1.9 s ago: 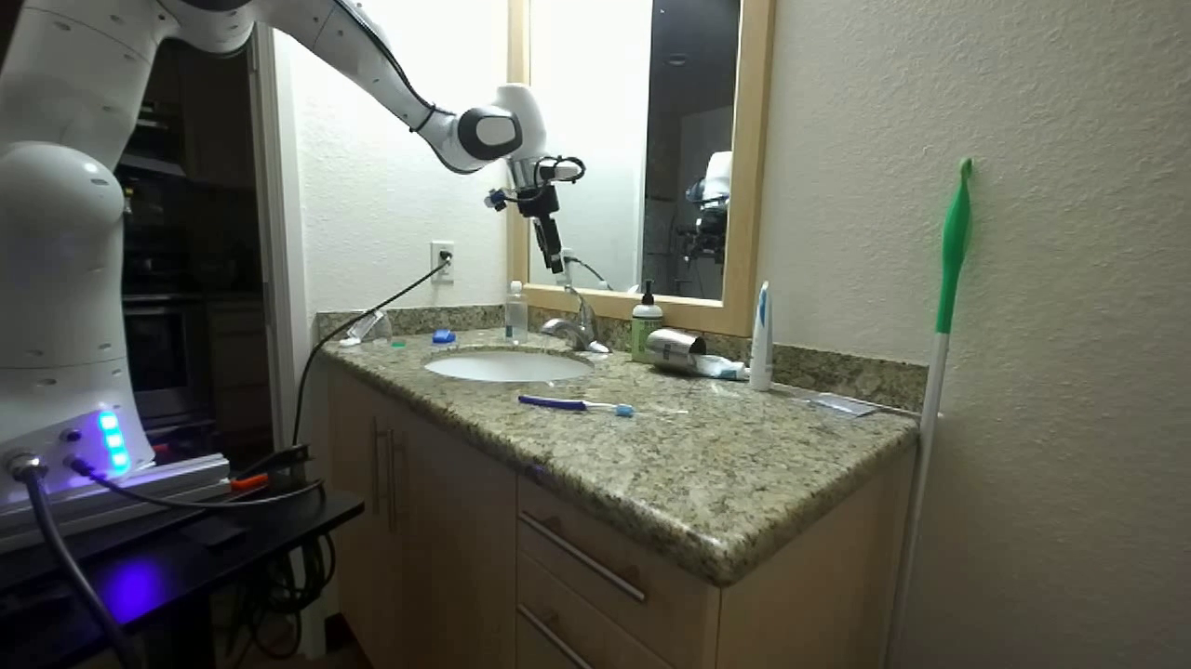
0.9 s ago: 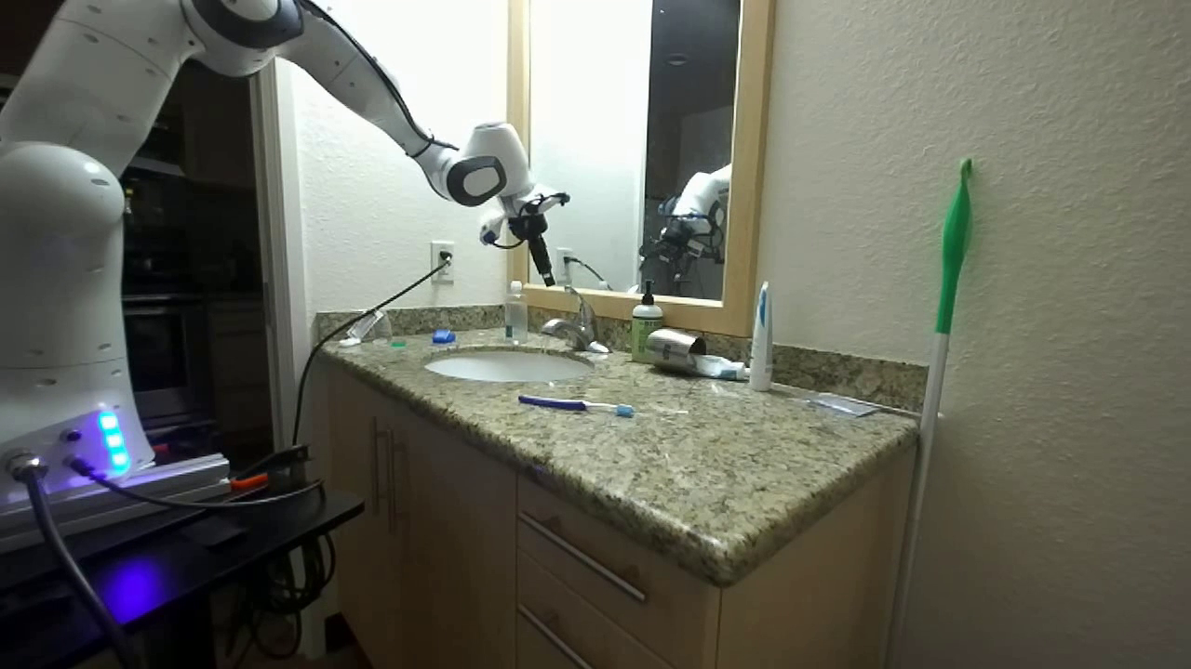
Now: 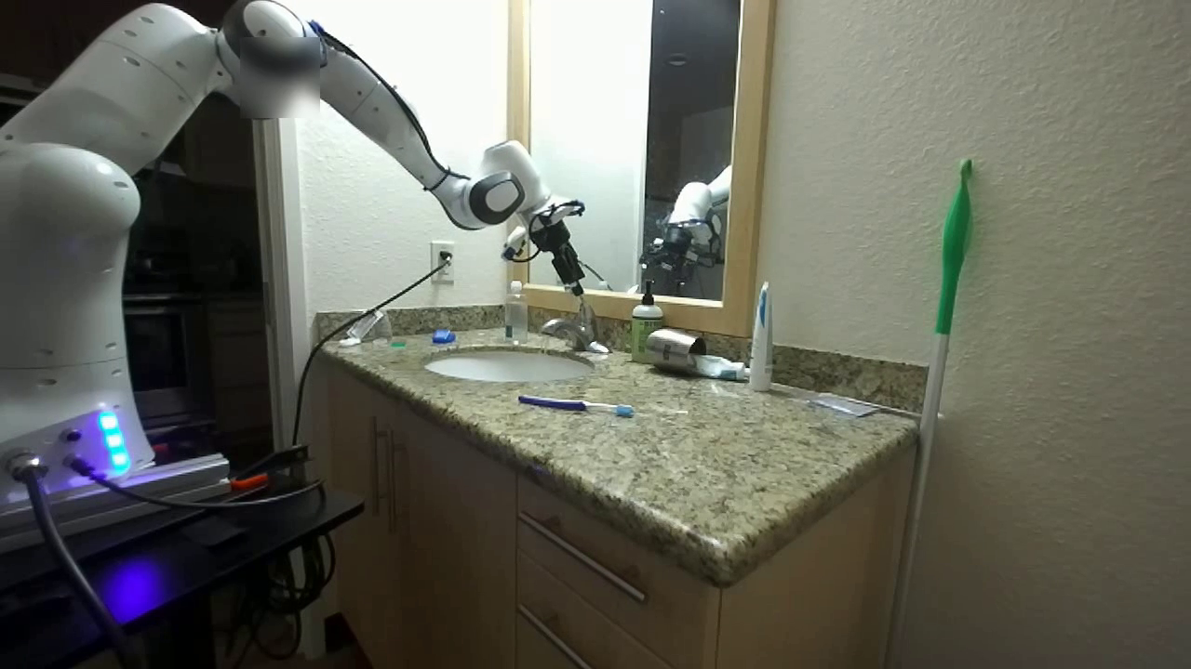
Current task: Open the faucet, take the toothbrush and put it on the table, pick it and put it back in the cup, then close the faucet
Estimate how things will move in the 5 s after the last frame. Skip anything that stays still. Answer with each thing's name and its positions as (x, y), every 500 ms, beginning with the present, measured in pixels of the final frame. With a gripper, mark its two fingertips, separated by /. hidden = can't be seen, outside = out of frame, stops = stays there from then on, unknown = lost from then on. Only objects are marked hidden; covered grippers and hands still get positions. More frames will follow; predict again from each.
gripper: (580, 293)/(580, 279) (570, 301)/(571, 286) (569, 301)/(570, 287) (548, 309)/(555, 300) (542, 321)/(552, 315) (561, 307)/(570, 300) (559, 305)/(567, 299) (555, 309)/(557, 302) (562, 301)/(561, 291) (562, 295)/(560, 284) (560, 307)/(558, 298)

